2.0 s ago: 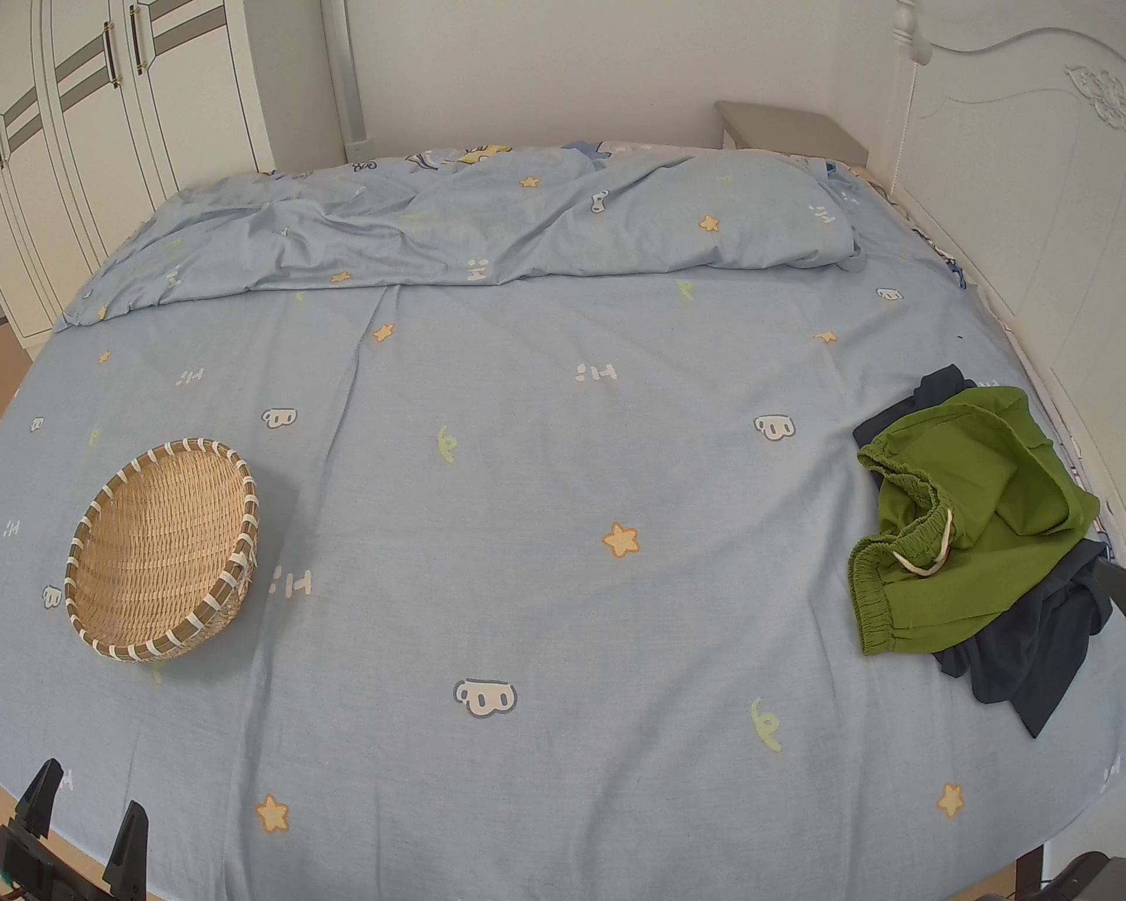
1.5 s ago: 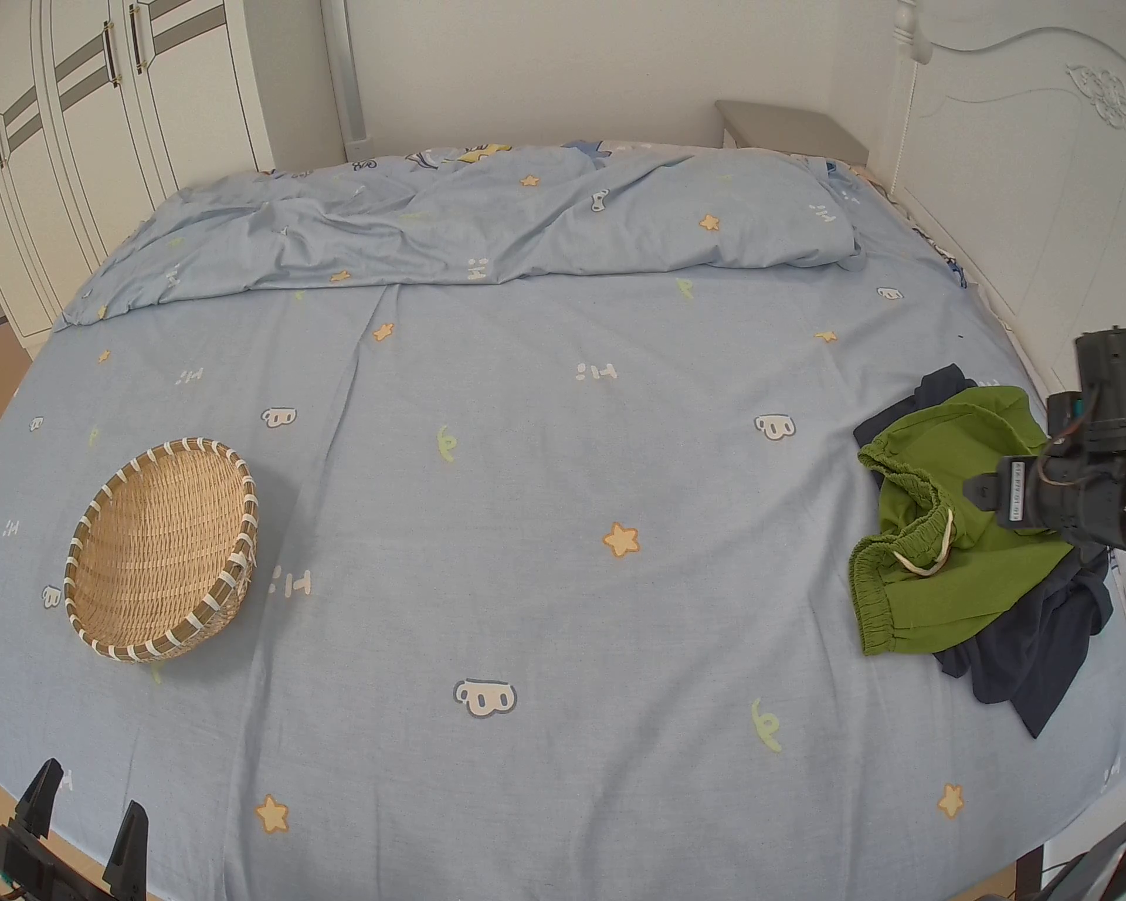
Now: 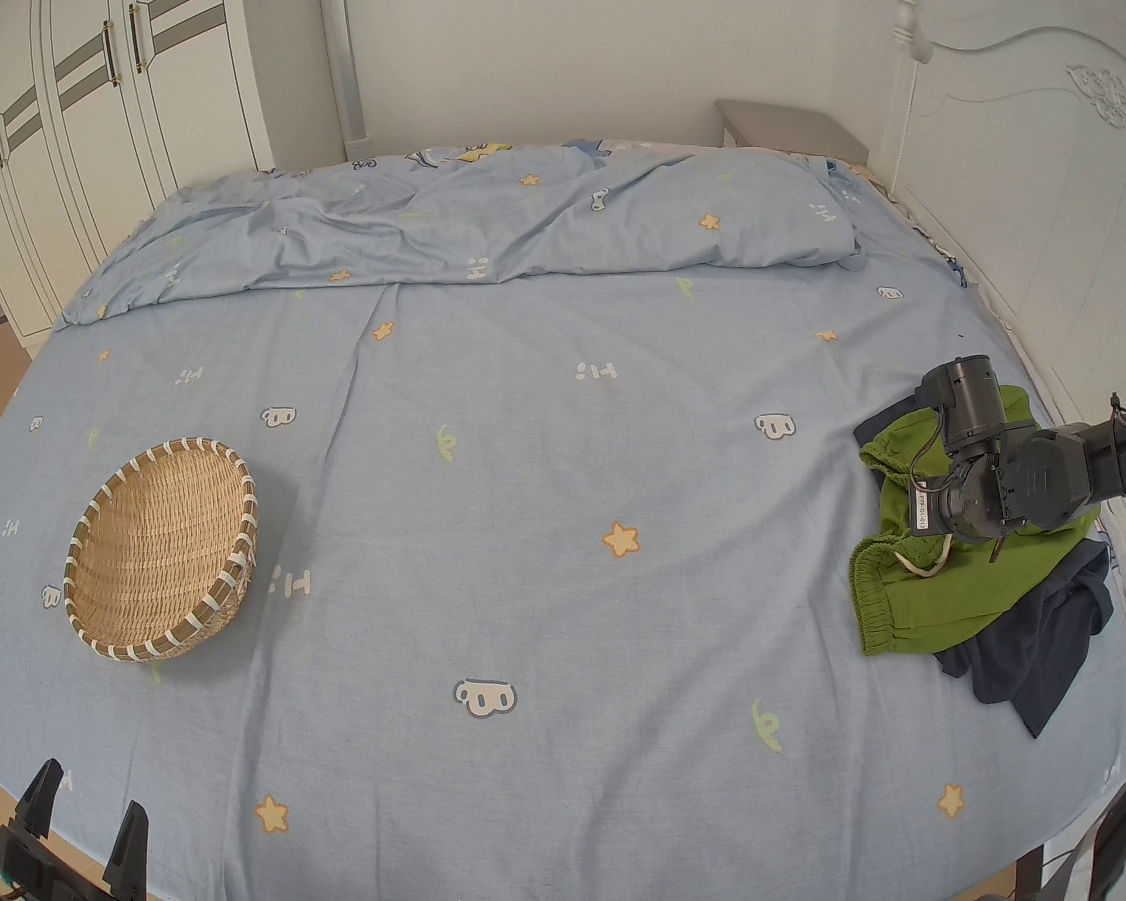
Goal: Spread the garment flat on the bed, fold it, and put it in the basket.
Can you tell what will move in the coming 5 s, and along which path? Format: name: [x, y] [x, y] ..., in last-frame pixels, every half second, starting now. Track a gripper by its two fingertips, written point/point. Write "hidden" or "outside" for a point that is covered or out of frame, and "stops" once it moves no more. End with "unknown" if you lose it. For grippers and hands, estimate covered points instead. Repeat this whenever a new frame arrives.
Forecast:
green drawstring shorts: [964, 523] [963, 524] [953, 523] [918, 524] [746, 546] [644, 584] [643, 604] stops
robot's left gripper: [53, 756]/[131, 800] [53, 756]/[131, 800] [53, 756]/[131, 800] [53, 756]/[131, 800] [53, 756]/[131, 800] [53, 756]/[131, 800] [53, 755]/[132, 801] [33, 737]/[108, 785] [75, 659]/[97, 728] [298, 641]/[366, 656] [340, 722]/[397, 737]
robot's right gripper: [920, 510]/[965, 504] [929, 505]/[939, 503] [889, 462]/[898, 465] [870, 397]/[879, 403] [629, 335]/[643, 343] [456, 402]/[522, 423] [457, 471]/[573, 496] [685, 467]/[772, 508] [782, 482]/[850, 525] [836, 491]/[894, 530] [859, 492]/[913, 530]

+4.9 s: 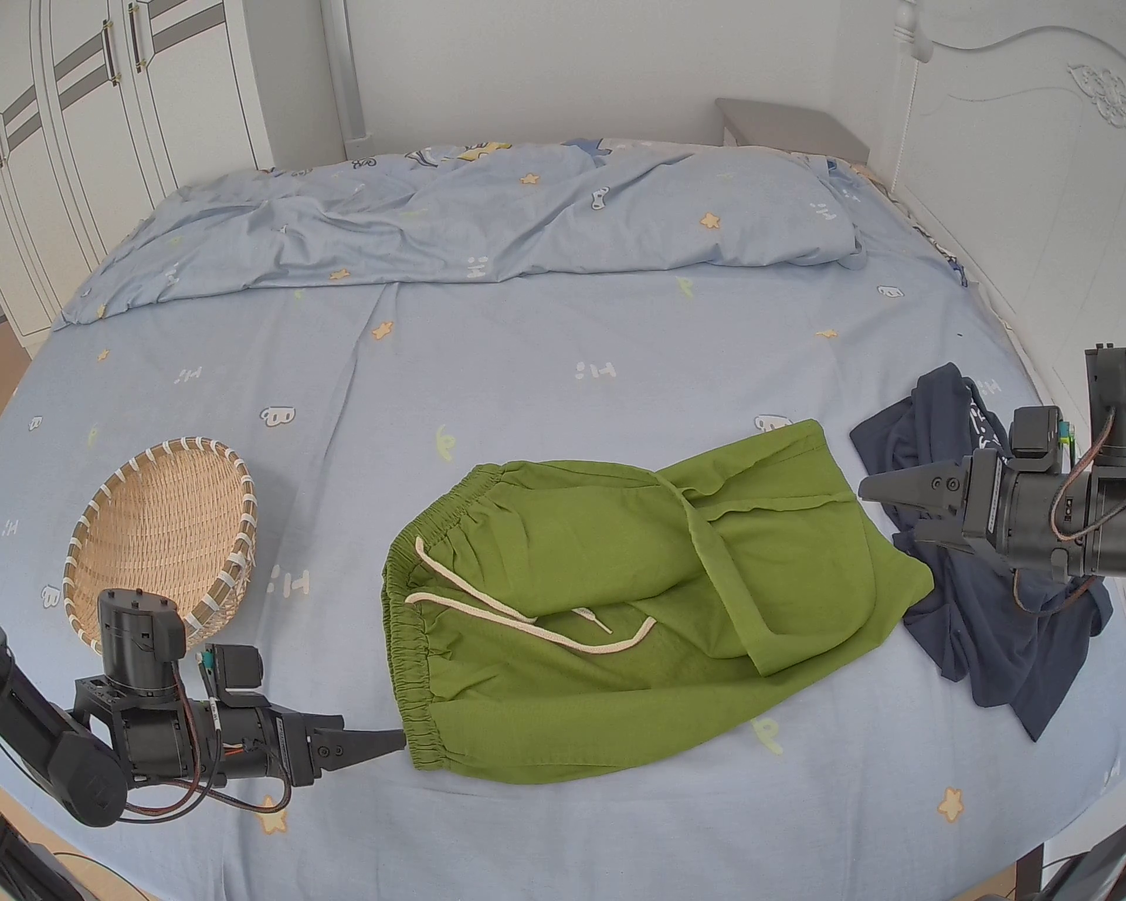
green drawstring shorts: [642, 612] [642, 612] [642, 613] [642, 614] [638, 608] [621, 610] [585, 627] [563, 637] stops
robot's left gripper: [338, 713]/[395, 730] [390, 710]/[445, 723] [417, 739]/[472, 759] [435, 761]/[478, 776] [426, 749]/[432, 750] [394, 761]/[399, 760] [291, 748]/[293, 745] [275, 748]/[278, 745] stops
robot's right gripper: [857, 492]/[912, 529] [854, 501]/[910, 536] [844, 513]/[901, 546] [843, 516]/[900, 548] [843, 516]/[901, 548] [843, 521]/[900, 553] [859, 595]/[914, 621] [871, 679]/[910, 698] [829, 697]/[857, 708] [814, 698]/[843, 709] [811, 702]/[830, 710]

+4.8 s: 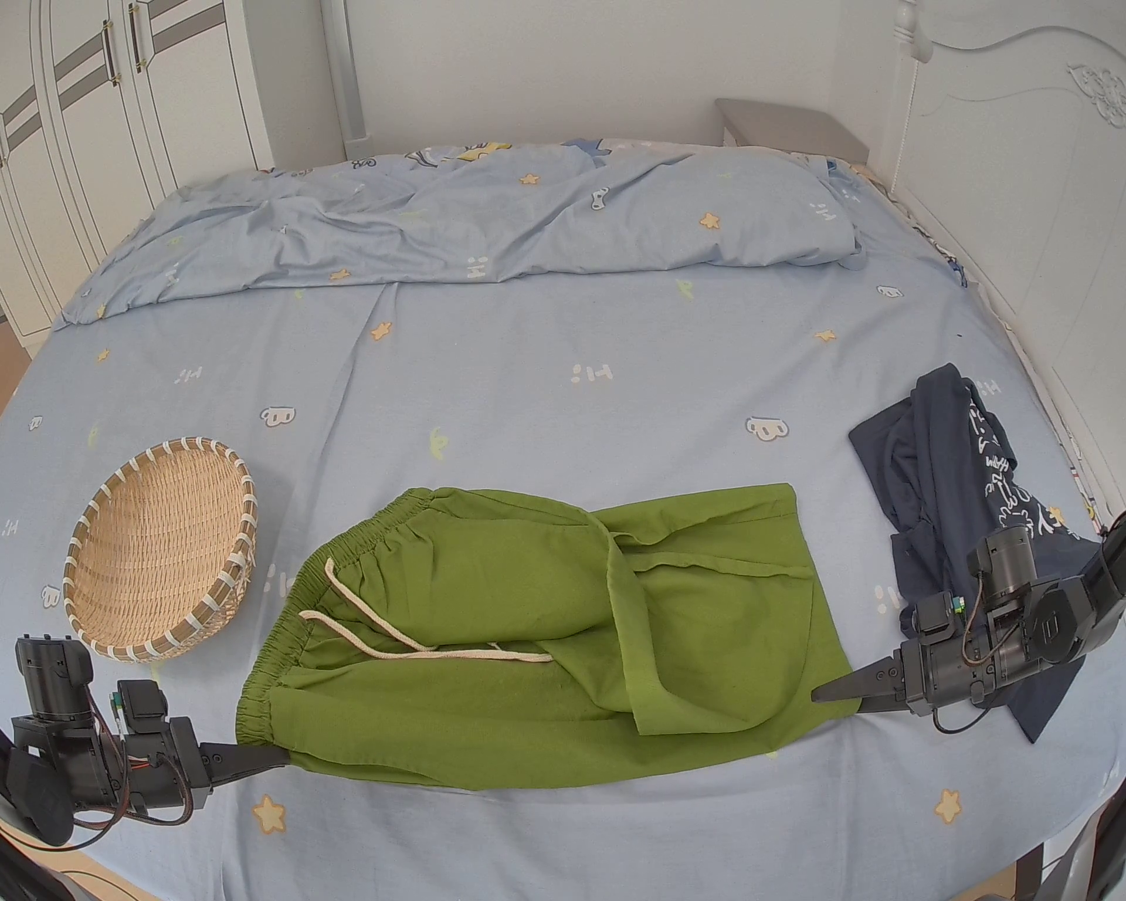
green drawstring shorts: [563, 637] [560, 637] [563, 653] [572, 713] [566, 729] stops
robot's left gripper: [276, 750]/[279, 747] [270, 747]/[272, 743] [266, 751]/[268, 748] [281, 825]/[285, 824] [269, 844]/[274, 844] [273, 842]/[279, 841] [263, 852]/[306, 852] [238, 829]/[284, 822] [187, 613]/[229, 587] [317, 517]/[369, 474] [371, 569]/[430, 536]
robot's right gripper: [809, 698]/[836, 710] [820, 706]/[823, 708] [841, 727]/[844, 728] [867, 790]/[870, 790] [856, 820]/[859, 819] [852, 814]/[855, 814] [834, 830]/[868, 822] [854, 800]/[893, 786] [880, 677]/[921, 663] [875, 578]/[915, 566] [860, 585]/[900, 570]

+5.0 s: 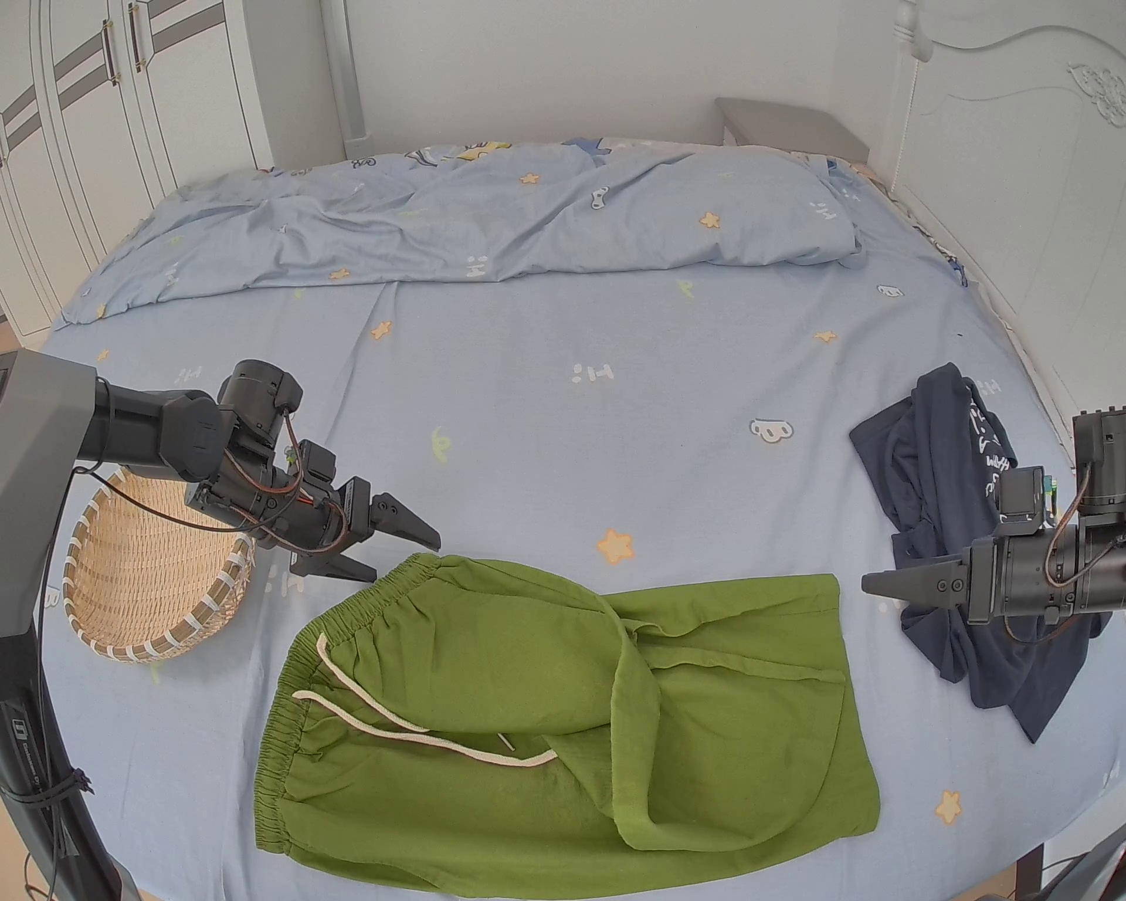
green drawstring shorts: [565, 736] [565, 736] [561, 729] [549, 710] [541, 697] [540, 693] [540, 692] [540, 692] [540, 689] [540, 684] [537, 677]
robot's left gripper: [371, 569]/[430, 536] [407, 585]/[433, 572] [400, 557]/[406, 554] [340, 497]/[345, 493] [319, 493]/[325, 488] [323, 483]/[329, 477] [323, 481]/[329, 476] [324, 482]/[329, 477] [321, 481]/[326, 476] [319, 479]/[325, 473] [316, 467]/[321, 461]
robot's right gripper: [860, 585]/[900, 570] [852, 591]/[893, 577] [849, 596]/[889, 581] [835, 618]/[880, 597] [810, 661]/[856, 631] [740, 721]/[805, 655] [587, 677]/[685, 593] [552, 702]/[647, 625] [619, 646]/[713, 584] [714, 570]/[803, 527] [749, 513]/[834, 481]

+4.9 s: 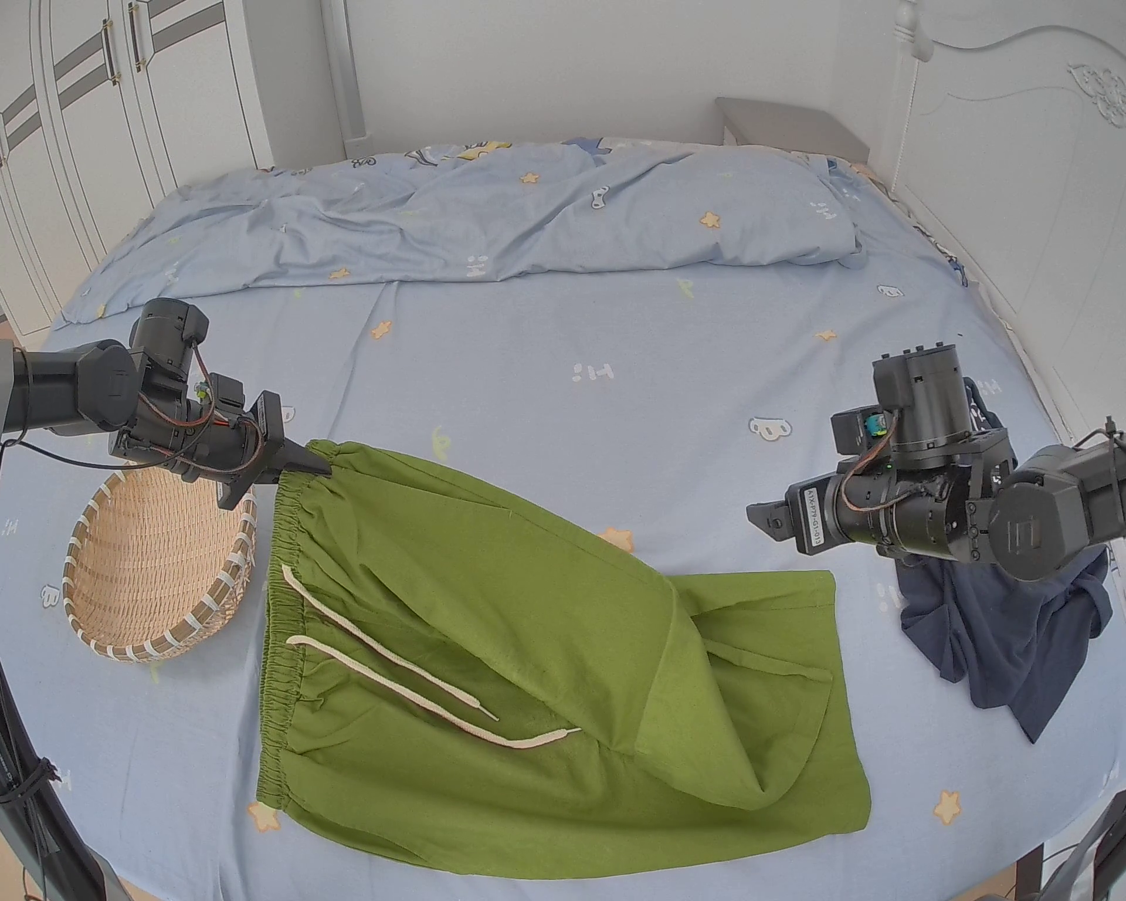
green drawstring shorts: [538, 679] [534, 666] [531, 658] stops
robot's left gripper: [316, 469]/[322, 463] [315, 452]/[321, 445] [315, 432]/[320, 425] [315, 435]/[320, 428] [303, 434]/[307, 427] stops
robot's right gripper: [747, 512]/[832, 482] [670, 595]/[771, 533] [630, 771]/[719, 673] [588, 787]/[669, 709] [618, 717]/[694, 662] [614, 705]/[691, 646] [640, 689]/[645, 686] [588, 727]/[658, 664] [590, 733]/[669, 663] [612, 706]/[656, 669] [644, 681]/[651, 675]

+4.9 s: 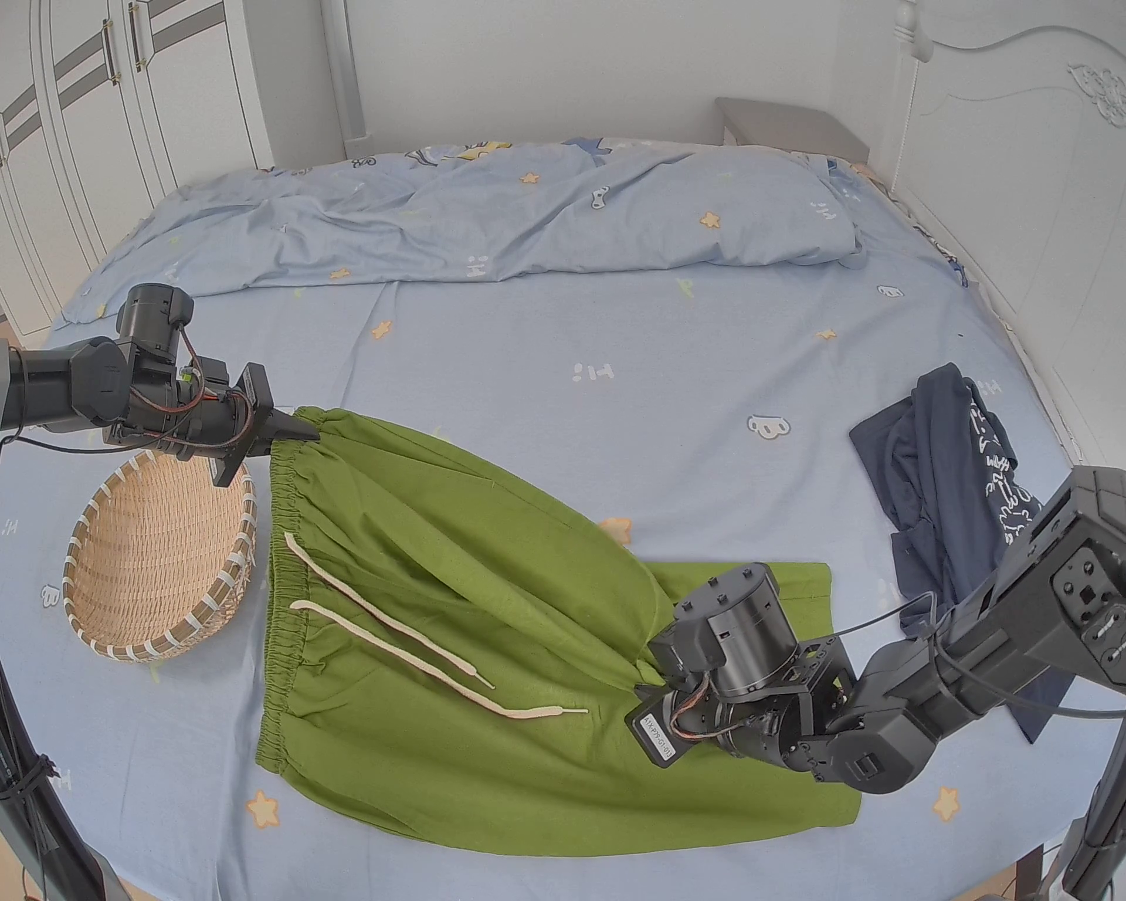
green drawstring shorts: [530, 656] [537, 655] [550, 659] [553, 660] [554, 658] [554, 658] [554, 658] [558, 651] [565, 632] [572, 597] [565, 586]
robot's right gripper: [638, 687]/[646, 681] [678, 633]/[685, 627] [744, 602]/[749, 599] [732, 617]/[791, 585] [739, 580]/[793, 563] [757, 563]/[810, 552] [753, 575]/[801, 565] [789, 559]/[792, 559] [808, 456]/[811, 457] [805, 349]/[809, 350] [781, 339]/[785, 339]

